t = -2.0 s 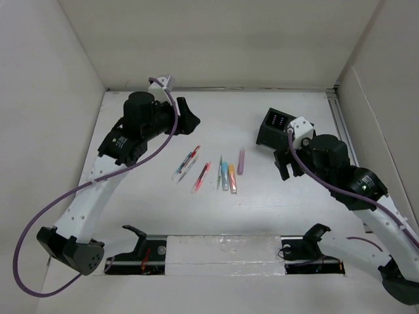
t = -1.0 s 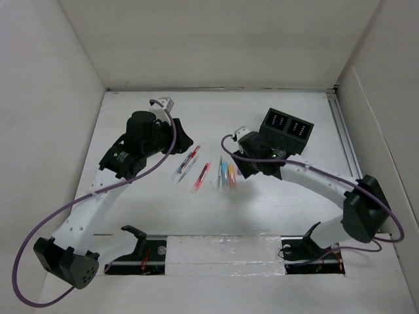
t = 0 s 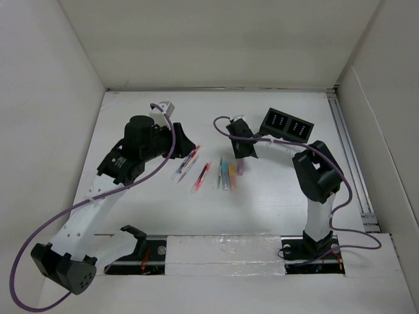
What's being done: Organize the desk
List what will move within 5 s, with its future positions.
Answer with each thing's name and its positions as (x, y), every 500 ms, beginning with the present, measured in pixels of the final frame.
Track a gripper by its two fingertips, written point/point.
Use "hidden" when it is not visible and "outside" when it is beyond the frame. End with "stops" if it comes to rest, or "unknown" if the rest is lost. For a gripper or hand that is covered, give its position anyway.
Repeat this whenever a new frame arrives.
purple highlighter: (241, 162) (245, 157) (273, 110) (276, 107) (279, 123) stops
orange highlighter: (232, 179) (232, 179) (232, 179) (232, 179) (232, 179) (232, 179) (232, 179) (234, 175) (243, 157) (282, 96) (278, 107)
robot's left gripper: (185, 144)/(194, 145) (185, 142)/(194, 144) (183, 140)/(193, 141) (181, 141)/(191, 141) (180, 140)/(190, 141) (178, 136)/(188, 136) (177, 136)/(188, 137) (175, 138)/(186, 139) (176, 138)/(187, 138) (178, 136)/(189, 136) (180, 135)/(190, 135)
robot's right gripper: (240, 153)/(244, 152) (242, 151)/(244, 151) (271, 87)/(274, 87) (271, 94)/(272, 94) (270, 103)/(283, 99) (239, 150)/(246, 144) (230, 177)/(238, 170) (229, 172)/(236, 167) (236, 157)/(240, 155) (278, 89)/(283, 87) (272, 100)/(277, 99)

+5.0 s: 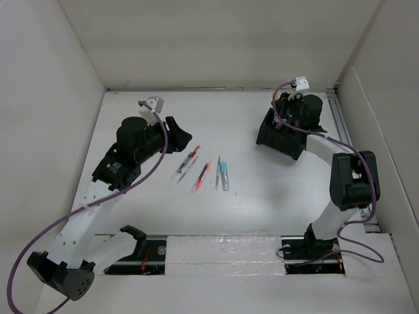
orange highlighter: (278, 107) (273, 119) stops
blue highlighter: (225, 176) (225, 176) (225, 176) (226, 175) (237, 158) (253, 134) (269, 109) (271, 121) hidden (270, 124) (270, 124)
robot's left gripper: (180, 135)/(191, 135) (176, 131)/(188, 132) (169, 130)/(182, 130) (167, 135)/(179, 134) (165, 136)/(178, 136) (170, 134)/(183, 134) (174, 134)/(186, 134) (175, 132)/(188, 132) (174, 128)/(187, 128) (164, 131)/(176, 129) (167, 136)/(179, 135)
robot's right gripper: (272, 102)/(276, 101) (275, 102)/(279, 100) (222, 160)/(232, 151) (222, 172)/(229, 165) (228, 167)/(232, 164) (265, 90)/(270, 88) (265, 104)/(269, 102) (271, 109)/(279, 106) (241, 130)/(241, 130) (214, 160)/(222, 156) (218, 161)/(223, 160)

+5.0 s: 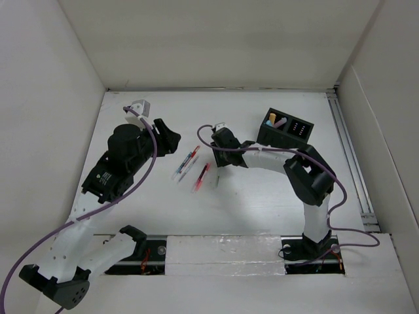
green pen: (218, 172) (234, 158) (275, 121) (301, 118) (296, 125) stops
orange-red pen: (203, 177) (203, 177) (203, 177) (203, 177) (203, 177) (203, 177) (203, 177) (203, 177) (204, 177) (207, 178) (222, 176)
robot's left gripper: (167, 136)/(179, 135) (166, 135)/(178, 134) (172, 135)/(184, 134) (175, 134)/(188, 134) (175, 135)/(190, 134) (171, 132)/(184, 131) (165, 142)/(170, 141) (164, 145)/(172, 144) (166, 149)/(174, 148) stops
robot's right gripper: (218, 161)/(223, 160) (222, 162)/(222, 162) (289, 96)/(289, 96) (301, 101)/(301, 101) (295, 113)/(301, 112) (265, 105)/(265, 105) (208, 160)/(213, 156) (206, 168)/(212, 166) (205, 170)/(210, 168) (209, 169)/(212, 168) (220, 167)/(222, 166)

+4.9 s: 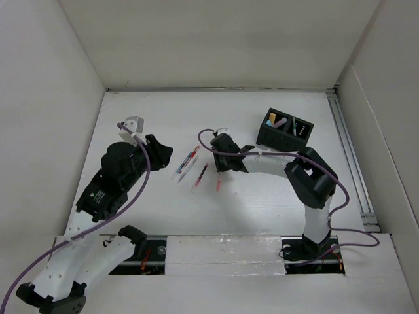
orange-red pen: (219, 177) (240, 170) (297, 124) (302, 117) (297, 124) stops
robot's left gripper: (164, 148)/(171, 148) (164, 148)/(172, 148) (167, 148)/(175, 147) (167, 146)/(176, 145) (166, 146)/(176, 144) (165, 142)/(176, 141) (166, 143)/(171, 142) (166, 149)/(174, 149) (168, 152)/(176, 152) stops
robot's right gripper: (219, 167)/(223, 166) (236, 157)/(236, 157) (310, 97)/(310, 97) (300, 98)/(300, 98) (295, 111)/(296, 111) (280, 99)/(280, 99) (209, 163)/(217, 158) (202, 173)/(210, 170) (197, 171)/(205, 169) (193, 165)/(199, 163) (198, 165)/(199, 165)

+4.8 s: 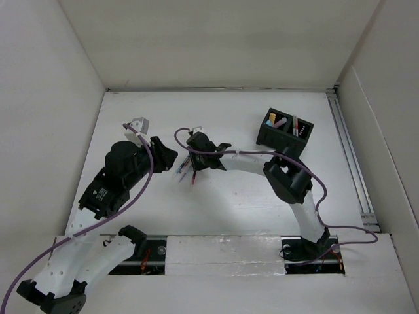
dark pink pen: (194, 176) (211, 181) (228, 174) (259, 147) (303, 110) (298, 117) (293, 124) stops
robot's left gripper: (168, 152)/(176, 152) (168, 151)/(176, 151) (165, 151)/(175, 150) (165, 152)/(176, 151) (168, 146)/(180, 145) (167, 145)/(180, 144) (167, 145)/(179, 144) (170, 139)/(172, 139) (162, 130)/(169, 129) (163, 137)/(170, 137) (164, 139)/(172, 139)
robot's right gripper: (194, 166)/(199, 164) (209, 171)/(210, 170) (218, 173)/(218, 173) (271, 109)/(271, 109) (302, 94)/(302, 94) (296, 106)/(296, 106) (291, 116)/(300, 114) (258, 114)/(258, 114) (194, 163)/(203, 159) (188, 165)/(198, 162) (190, 165)/(198, 162)

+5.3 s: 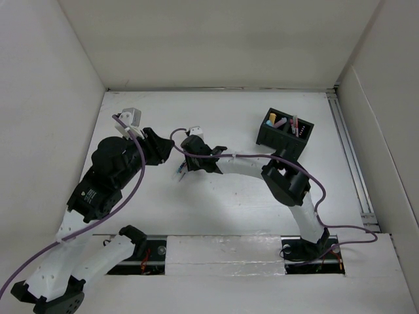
clear purple pen: (187, 170) (187, 170) (198, 170) (216, 173) (233, 161) (289, 112) (299, 114) (296, 124) hidden (295, 124) (295, 124)
robot's left gripper: (166, 141)/(173, 141) (166, 141)/(173, 141) (165, 141)/(173, 141) (165, 143)/(173, 143) (166, 144)/(174, 144) (175, 139)/(183, 139) (181, 137)/(189, 136) (181, 135)/(189, 134) (175, 126)/(179, 125) (171, 137)/(176, 136) (172, 147)/(177, 147)
robot's right gripper: (189, 164)/(197, 162) (188, 164)/(195, 162) (197, 165)/(200, 164) (213, 166)/(219, 164) (224, 162)/(224, 162) (303, 92)/(303, 92) (297, 103)/(297, 103) (294, 107)/(304, 104) (221, 135)/(225, 133) (197, 146)/(208, 142) (193, 144)/(204, 143)

